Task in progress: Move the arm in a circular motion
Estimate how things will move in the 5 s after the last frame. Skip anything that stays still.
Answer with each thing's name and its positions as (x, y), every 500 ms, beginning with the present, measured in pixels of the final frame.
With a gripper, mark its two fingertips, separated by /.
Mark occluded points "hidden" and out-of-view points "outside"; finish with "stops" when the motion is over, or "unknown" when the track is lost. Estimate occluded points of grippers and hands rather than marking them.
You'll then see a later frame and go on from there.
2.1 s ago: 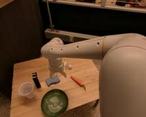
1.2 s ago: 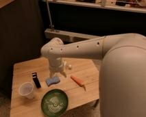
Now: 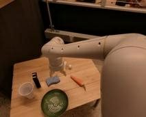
robot's right gripper: (51, 76)/(65, 74) (55, 63)/(69, 62) (70, 58)/(83, 60) (78, 66)/(91, 69) (69, 74)/(83, 75) (51, 73)/(65, 71) (40, 65)/(54, 61) (48, 55)/(61, 55) (63, 58)/(76, 60) (75, 67)/(88, 70) (73, 76)/(87, 78)

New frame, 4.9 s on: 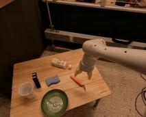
robot's right gripper: (75, 75)/(89, 77) (60, 79)/(74, 79) (41, 76)/(56, 74) (39, 66)/(53, 64) (56, 58)/(69, 59) (72, 61)/(85, 64) (77, 71)/(91, 74) (63, 77)/(78, 78) (43, 75)/(58, 72) (34, 64)/(49, 61) (46, 54)/(60, 53)

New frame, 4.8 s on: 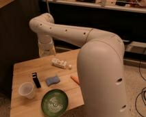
robot's right gripper: (40, 56)/(55, 54) (56, 54)/(69, 54) (72, 60)/(86, 63) (72, 71)/(86, 73) (57, 74)/(72, 73) (41, 68)/(56, 66) (42, 55)/(56, 54) (55, 51)/(68, 53) (73, 59)/(85, 63) (77, 69)/(91, 73) (65, 72)/(79, 74)

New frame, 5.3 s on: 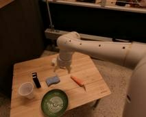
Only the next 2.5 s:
robot's right gripper: (54, 71)/(69, 71) (39, 62)/(53, 61) (41, 52)/(55, 53) (56, 51)/(68, 53) (71, 54)/(83, 58) (80, 62)/(92, 67)

